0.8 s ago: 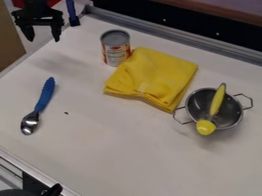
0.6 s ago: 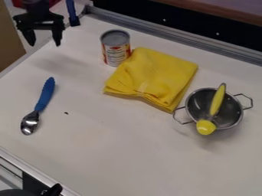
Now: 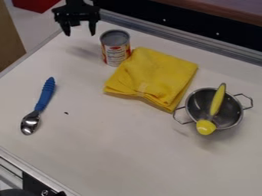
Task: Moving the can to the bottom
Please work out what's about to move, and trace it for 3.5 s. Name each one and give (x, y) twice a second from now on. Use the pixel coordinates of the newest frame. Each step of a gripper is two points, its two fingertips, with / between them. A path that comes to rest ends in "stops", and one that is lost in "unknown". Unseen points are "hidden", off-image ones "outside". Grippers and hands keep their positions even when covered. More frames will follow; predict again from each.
tin can: (116, 48) (116, 48) (116, 48) (116, 48) (110, 55) (97, 68) (79, 89) (72, 110)
black robot gripper: (68, 36)/(93, 35) (76, 22)/(99, 22) (97, 20)/(120, 22) (106, 33)/(129, 36) (102, 49)/(127, 52) (88, 59)/(114, 64) (71, 79)/(98, 84) (64, 96)/(93, 101)

